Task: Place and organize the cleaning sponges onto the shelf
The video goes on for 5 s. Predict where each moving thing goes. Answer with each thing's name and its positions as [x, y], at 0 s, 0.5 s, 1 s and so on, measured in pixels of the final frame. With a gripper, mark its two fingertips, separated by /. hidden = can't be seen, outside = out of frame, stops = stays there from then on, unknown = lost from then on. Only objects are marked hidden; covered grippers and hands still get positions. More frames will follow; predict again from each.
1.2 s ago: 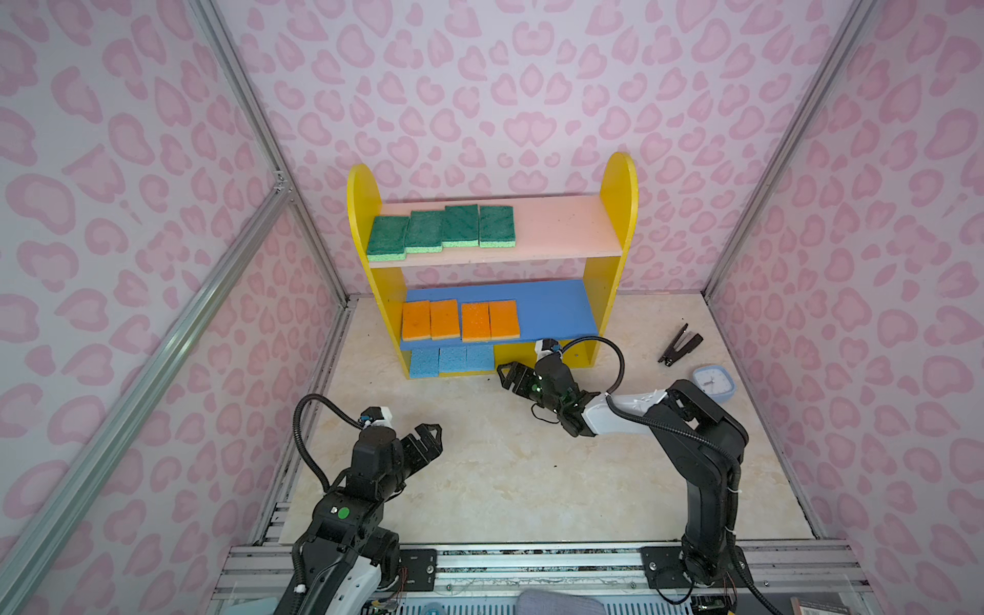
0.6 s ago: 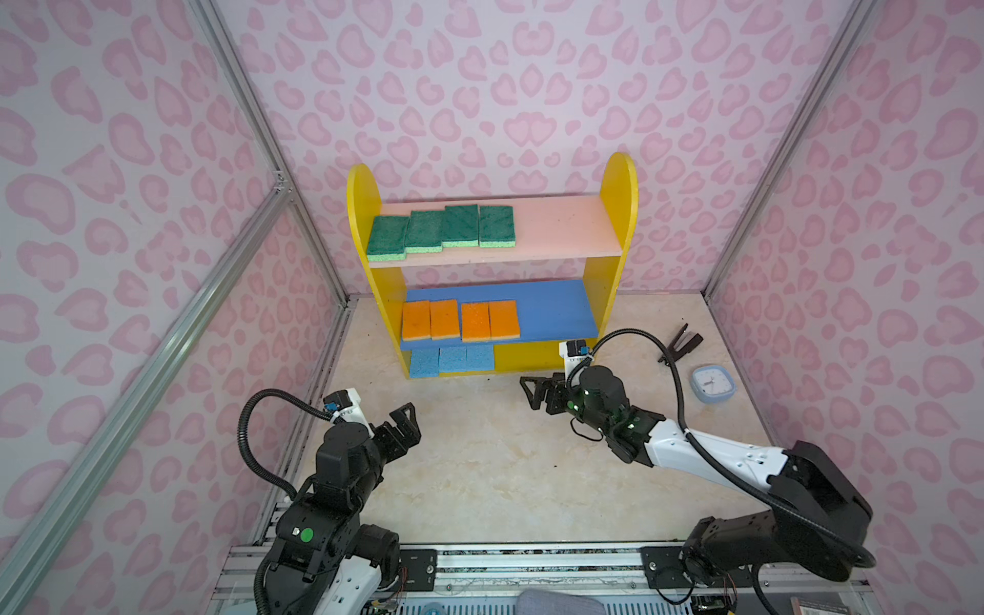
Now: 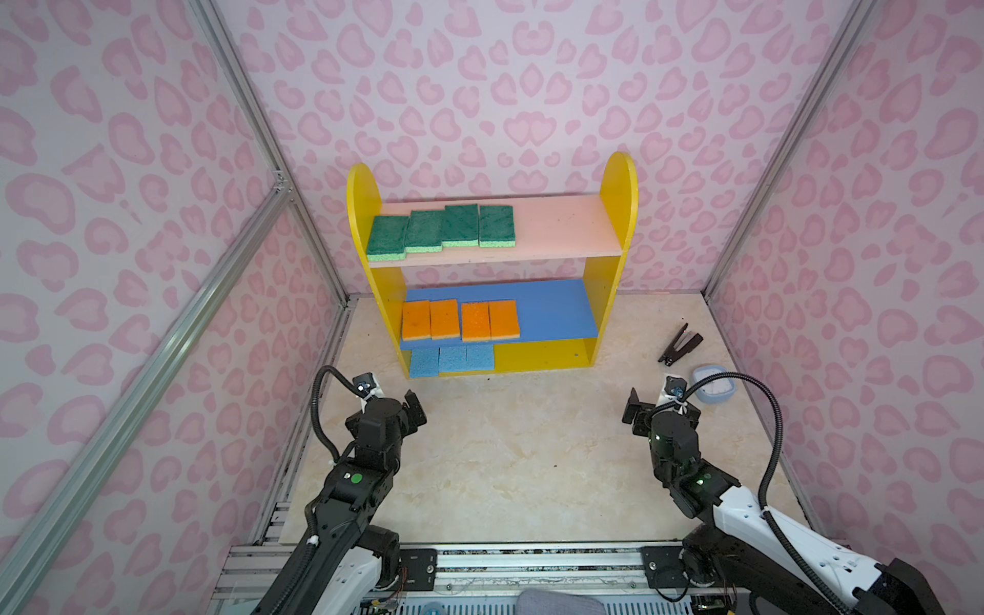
robot's left gripper: [369, 408]/[410, 393] [364, 393]/[403, 379] [365, 385]/[403, 374] [361, 388]/[399, 377] [366, 385]/[405, 375] stops
robot's right gripper: [634, 391]/[677, 398] [669, 386]/[713, 401] [661, 378]/[702, 390] [659, 388]/[701, 397] [654, 384]/[697, 391] [665, 362]/[706, 372] [656, 371]/[695, 378] stops

